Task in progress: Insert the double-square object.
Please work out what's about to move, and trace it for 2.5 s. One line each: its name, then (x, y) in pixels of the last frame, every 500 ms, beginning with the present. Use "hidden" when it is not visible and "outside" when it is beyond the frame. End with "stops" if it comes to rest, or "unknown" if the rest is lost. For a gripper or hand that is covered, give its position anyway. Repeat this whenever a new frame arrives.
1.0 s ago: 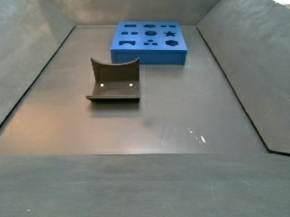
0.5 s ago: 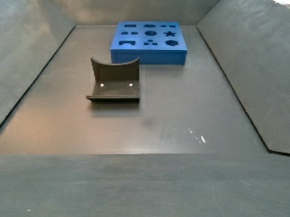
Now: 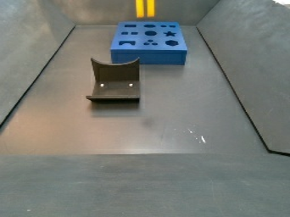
yellow double-square peg: (145, 1) (133, 3) (124, 6) (124, 11) (129, 10) (126, 21)

